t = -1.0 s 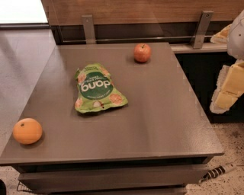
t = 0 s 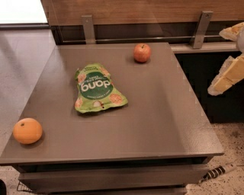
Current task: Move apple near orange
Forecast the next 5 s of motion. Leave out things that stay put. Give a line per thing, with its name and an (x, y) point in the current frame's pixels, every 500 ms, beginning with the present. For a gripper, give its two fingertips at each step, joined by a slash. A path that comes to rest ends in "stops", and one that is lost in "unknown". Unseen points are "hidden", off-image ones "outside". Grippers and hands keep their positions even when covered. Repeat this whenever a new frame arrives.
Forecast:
robot gripper: (212, 92)/(220, 34) (200, 78)/(216, 27) (188, 65)/(211, 21) (176, 56)/(203, 19) (163, 58)/(188, 26) (150, 59)/(173, 34) (141, 61)/(160, 39) (134, 63)/(149, 43) (132, 59)/(140, 48) (131, 59)/(138, 48) (130, 58)/(138, 47)

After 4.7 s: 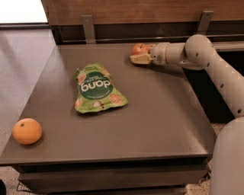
red apple: (141, 53) (140, 51) (143, 48) (147, 47) (148, 55) (136, 67) (123, 80) (108, 89) (93, 106) (79, 122) (75, 126)
robot gripper: (131, 59)/(138, 48) (130, 57)/(138, 46) (133, 55)/(142, 42) (136, 56)/(146, 41) (136, 66)/(145, 48) (124, 80)/(134, 59) (111, 95)/(123, 70) (96, 104)/(108, 78) (80, 121)/(92, 94) (67, 138)/(77, 110) (63, 143)/(74, 113)

